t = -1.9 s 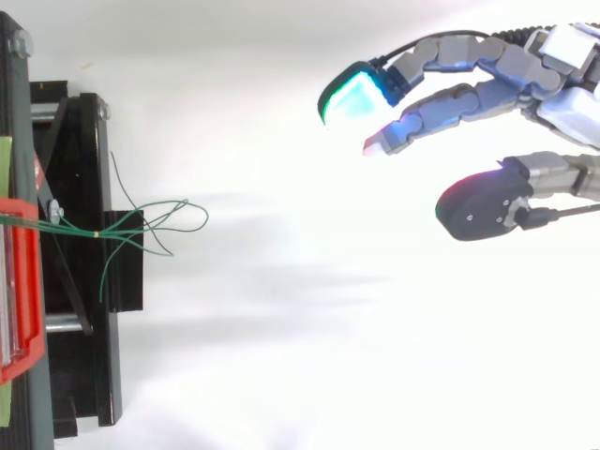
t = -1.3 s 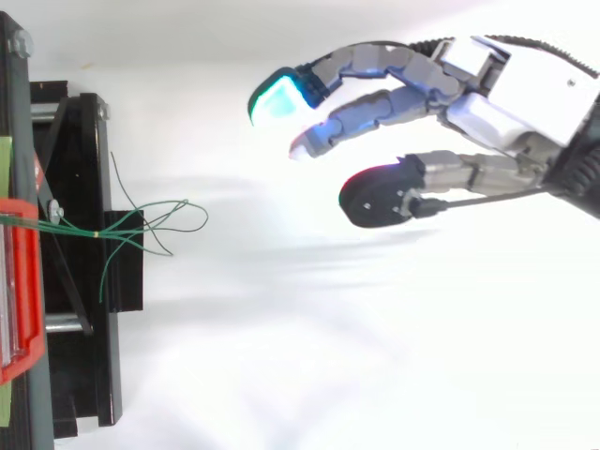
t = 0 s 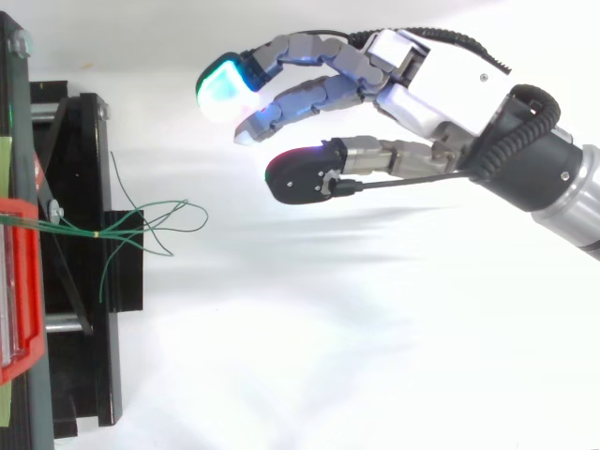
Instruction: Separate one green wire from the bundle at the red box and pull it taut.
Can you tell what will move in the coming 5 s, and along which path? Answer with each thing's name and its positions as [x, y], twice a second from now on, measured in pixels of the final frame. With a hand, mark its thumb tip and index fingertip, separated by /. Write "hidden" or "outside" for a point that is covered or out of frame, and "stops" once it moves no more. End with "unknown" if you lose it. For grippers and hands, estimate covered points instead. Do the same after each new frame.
single green wire: [127, 223] [127, 223] [122, 231] [114, 253] [112, 281] [110, 317] [109, 316] [107, 314] [103, 316] [102, 329] [106, 325]
green wire bundle: [105, 233] [105, 233] [102, 236] [96, 255] [90, 278] [85, 311] [86, 312] [85, 312] [80, 318] [77, 332] [81, 327]
five-fingered robot hand: [263, 170]/[213, 117] [200, 207]/[152, 155] [164, 244]/[115, 188] [150, 287]/[92, 228] [142, 329]/[80, 268] [138, 371]/[72, 306] [140, 363]/[75, 306] [136, 360]/[72, 306] [125, 368]/[60, 313] [120, 381]/[55, 330] [129, 375]/[71, 332]

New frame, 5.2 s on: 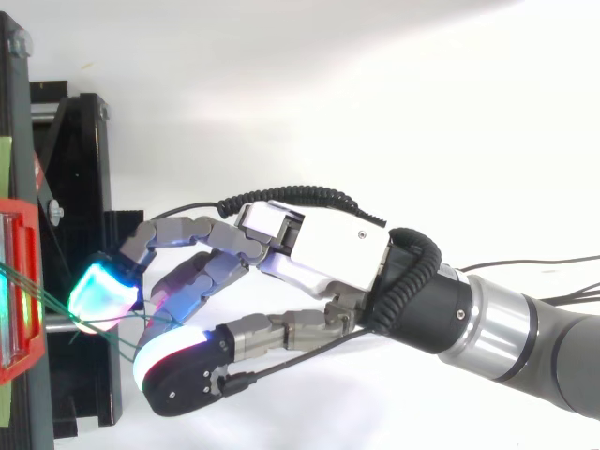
single green wire: [108, 319] [108, 326] [118, 322] [124, 323] [126, 331] [122, 333] [118, 335] [112, 334] [106, 347] [108, 343] [109, 339]
green wire bundle: [82, 321] [82, 327] [91, 324] [99, 328] [103, 337] [100, 339] [97, 340] [94, 342] [92, 350] [92, 347] [92, 344]
five-fingered robot hand: [135, 368]/[81, 329] [123, 384]/[74, 351] [134, 370]/[104, 348] [136, 372]/[121, 348] [127, 391]/[119, 357] [114, 379]/[106, 356] [100, 368]/[93, 355] [92, 363]/[86, 354] [71, 368]/[75, 363] [69, 368]/[75, 359] [67, 368]/[75, 355]

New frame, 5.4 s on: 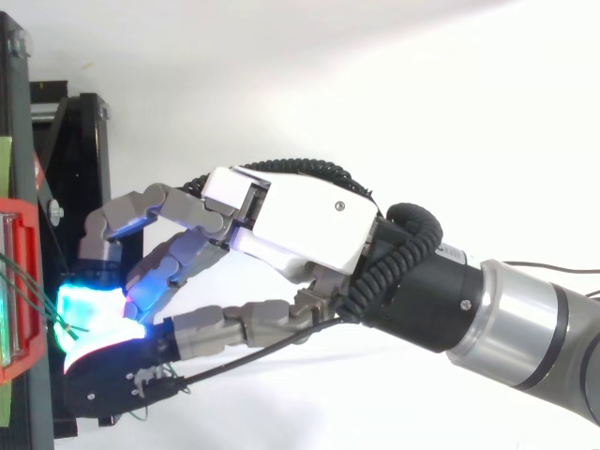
single green wire: [111, 336] [114, 330] [118, 324] [120, 320] [119, 318] [119, 316] [122, 311] [125, 303] [126, 308] stops
green wire bundle: [92, 341] [95, 335] [99, 329] [101, 324] [100, 322] [100, 320] [101, 317] [102, 310] stops
five-fingered robot hand: [66, 368]/[75, 352] [68, 351]/[82, 344] [71, 334]/[89, 335] [73, 326]/[93, 330] [75, 332]/[93, 329] [77, 338]/[94, 328] [79, 338]/[98, 326] [92, 342]/[106, 322] [107, 364]/[109, 326] [110, 366]/[111, 327] [106, 355]/[112, 326]

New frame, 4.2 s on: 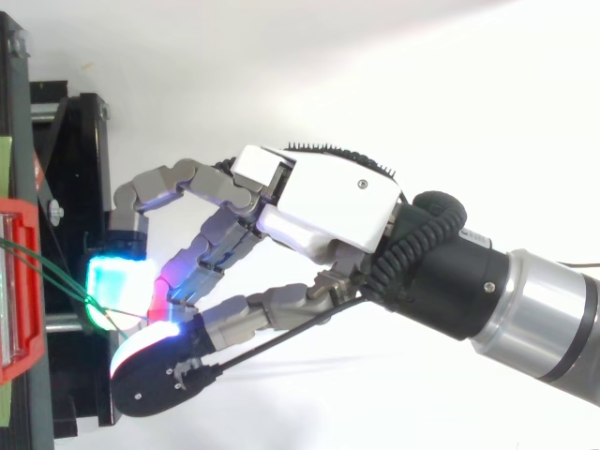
single green wire: [127, 310] [128, 308] [130, 306] [133, 298] [137, 291] [137, 290] [137, 293] stops
green wire bundle: [104, 311] [104, 312] [105, 312] [105, 310] [109, 300] [110, 298] [110, 300] [109, 301] [108, 304] [107, 308] [106, 312]
five-fingered robot hand: [112, 372]/[110, 328] [108, 362]/[111, 327] [104, 351]/[113, 326] [105, 345]/[110, 319] [87, 304]/[103, 300] [80, 292]/[101, 297] [86, 297]/[107, 302] [91, 302]/[112, 305] [89, 306]/[106, 306] [85, 311]/[98, 306] [81, 317]/[89, 306]

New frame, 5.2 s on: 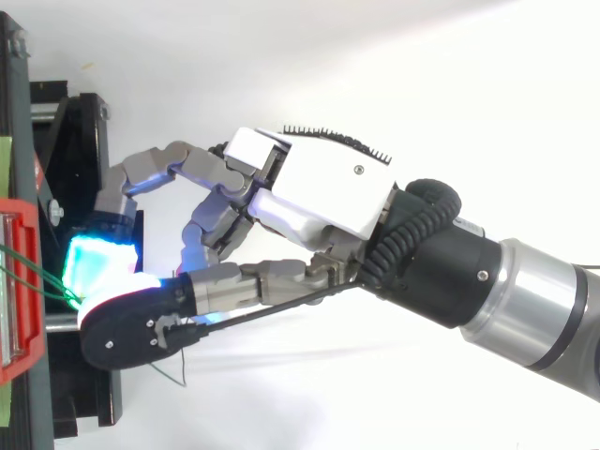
single green wire: [137, 297] [142, 288] [146, 279] [149, 275] [151, 274] [153, 271] [158, 268] [163, 267] [174, 262] [195, 250] [217, 239]
green wire bundle: [106, 314] [104, 308] [102, 302] [103, 302] [106, 305] [109, 307] [111, 300] [114, 297] [114, 292] [112, 280] [110, 268]
five-fingered robot hand: [80, 319]/[85, 306] [90, 327]/[93, 306] [101, 336]/[100, 307] [97, 329]/[103, 307] [90, 316]/[104, 306] [91, 311]/[106, 306] [96, 302]/[114, 304] [102, 298]/[122, 301] [124, 290]/[143, 291] [173, 269]/[189, 269] [222, 249]/[234, 247]

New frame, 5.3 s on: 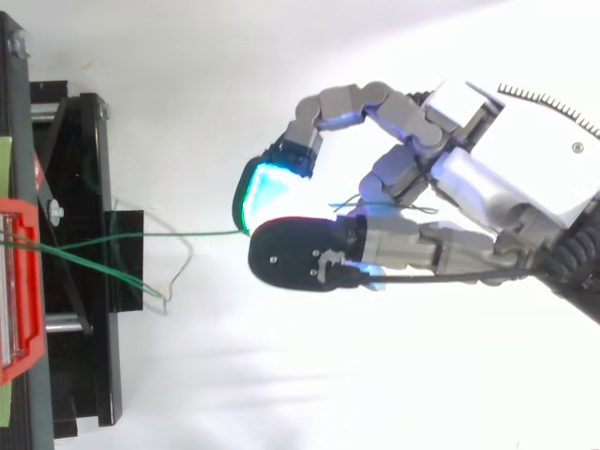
single green wire: [230, 232] [221, 328] stops
green wire bundle: [109, 261] [116, 302] [103, 306] [108, 296] stops
five-fingered robot hand: [251, 236]/[262, 234] [223, 349]/[232, 331] stops

